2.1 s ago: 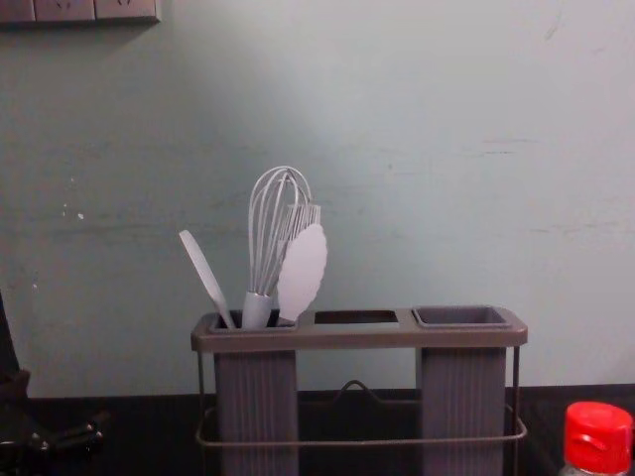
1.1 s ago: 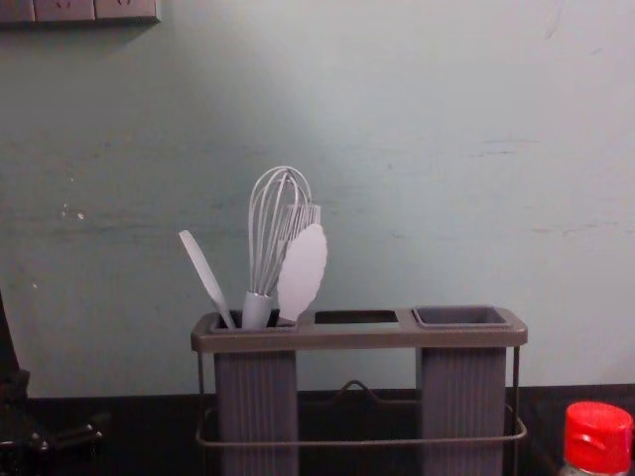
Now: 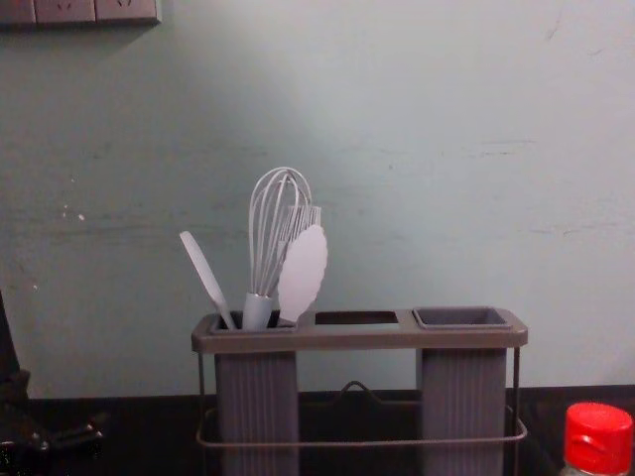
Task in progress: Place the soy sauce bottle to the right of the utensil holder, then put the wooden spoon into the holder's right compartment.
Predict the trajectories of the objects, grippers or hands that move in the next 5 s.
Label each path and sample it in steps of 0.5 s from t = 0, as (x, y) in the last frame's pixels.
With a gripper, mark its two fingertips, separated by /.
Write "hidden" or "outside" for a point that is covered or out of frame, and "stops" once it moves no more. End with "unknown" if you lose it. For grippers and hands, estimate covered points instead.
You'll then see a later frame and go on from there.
right gripper: outside outside outside outside outside (529, 435)/(593, 383) (524, 435)/(587, 387) (520, 436)/(581, 392) (521, 433)/(564, 402) (522, 430)/(553, 410) outside

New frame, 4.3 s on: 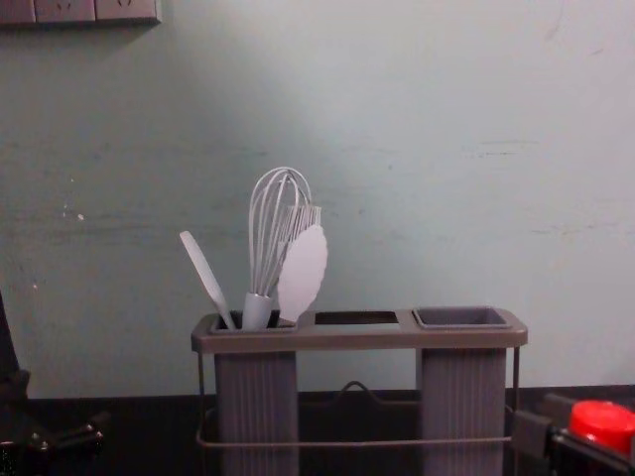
soy sauce bottle with red cap: (602, 442) hidden hidden hidden hidden (609, 402) (591, 399) (570, 399) (575, 406) stops
right gripper: (522, 430)/(553, 410) outside outside outside outside (585, 293)/(615, 286) (562, 298)/(591, 292) (536, 308)/(565, 301) (529, 310)/(576, 297) (540, 301)/(605, 283) (559, 310)/(629, 292)

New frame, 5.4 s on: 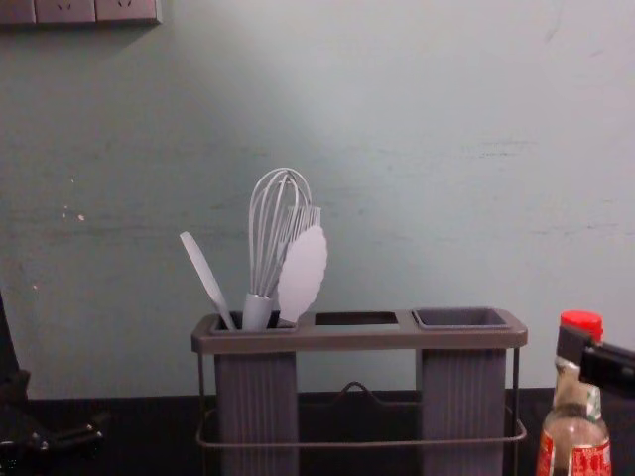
right gripper: (565, 343)/(633, 323) (559, 365)/(633, 342) (560, 364)/(633, 342) (560, 364)/(633, 342) (560, 364)/(633, 342) (560, 364)/(633, 342) (560, 364)/(633, 342) (546, 389)/(623, 360) (528, 420)/(609, 382) (491, 474)/(570, 425) outside

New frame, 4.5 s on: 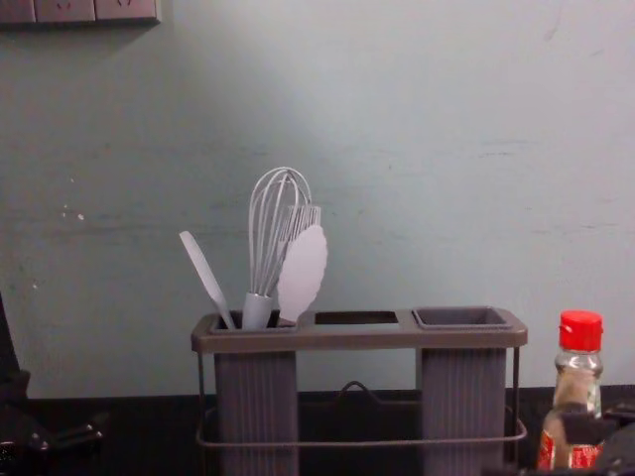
wooden spoon: hidden hidden hidden hidden hidden hidden (444, 454) (525, 362) (574, 301) (574, 297) (573, 284)
right gripper: (491, 474)/(570, 425) outside outside outside outside outside (403, 459)/(468, 455) (451, 337)/(537, 306) (500, 245)/(593, 222) (501, 240)/(594, 216) (497, 219)/(592, 195)

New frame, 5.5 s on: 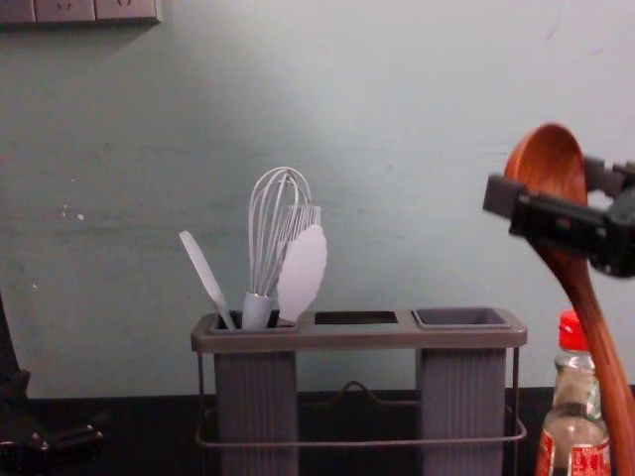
wooden spoon: (571, 270) (534, 158) (490, 129) (458, 129) (444, 131) (449, 158) (453, 203) (454, 244) (452, 275) (430, 315) (423, 315)
right gripper: (493, 194)/(589, 173) (463, 70)/(552, 55) (427, 49)/(509, 37) (397, 58)/(477, 45) (388, 62)/(467, 48) (398, 85)/(477, 72) (404, 130)/(482, 116) (406, 172)/(484, 157) (405, 203)/(482, 187) (409, 175)/(490, 157) (481, 94)/(564, 73)

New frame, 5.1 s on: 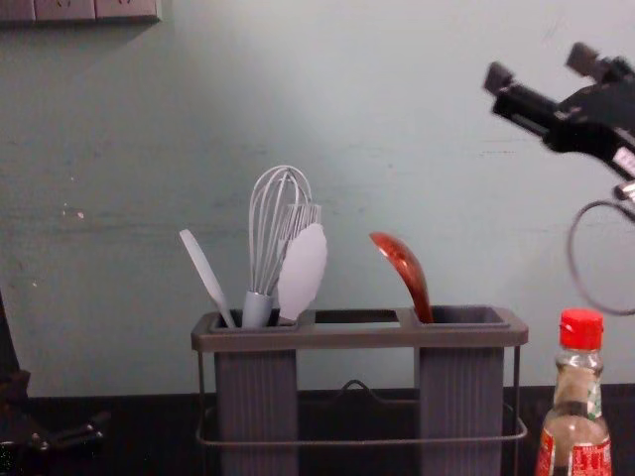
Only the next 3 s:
right gripper: (495, 77)/(578, 57) (595, 86)/(626, 67) (628, 208)/(633, 192) (626, 313)/(633, 297) (630, 335)/(633, 318) stops

